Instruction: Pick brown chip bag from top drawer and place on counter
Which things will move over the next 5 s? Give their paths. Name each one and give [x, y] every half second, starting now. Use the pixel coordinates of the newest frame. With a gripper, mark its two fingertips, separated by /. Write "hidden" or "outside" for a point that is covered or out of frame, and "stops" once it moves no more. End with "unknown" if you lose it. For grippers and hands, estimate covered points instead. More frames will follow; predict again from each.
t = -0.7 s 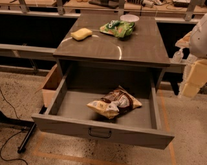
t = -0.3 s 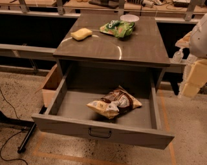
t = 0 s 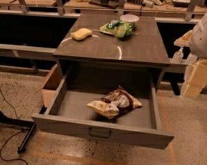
robot gripper: [174, 44]/[184, 99] [151, 55]/[170, 106] [132, 66]/[158, 108] [129, 65]/[154, 106] [122, 67]/[148, 105] [115, 72]/[141, 106] [107, 79]/[133, 110] [101, 85]/[126, 113] [101, 91]/[121, 113] [102, 98]/[115, 112] [108, 98]/[113, 105]

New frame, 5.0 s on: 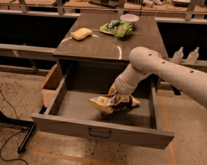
brown chip bag: [114, 102] [122, 95] [130, 81] [136, 60] [131, 39] [122, 24] [113, 25] [106, 29] [103, 37] [105, 43] [110, 45]
robot gripper: [108, 98]/[113, 105] [119, 88]/[122, 95] [127, 72]/[131, 79] [131, 52]/[135, 59] [125, 31]/[129, 38] [116, 17]/[120, 24] [107, 18]/[110, 24] [99, 22]/[103, 28] [95, 25]/[101, 35] [96, 26]/[107, 42] [108, 22]/[124, 47]

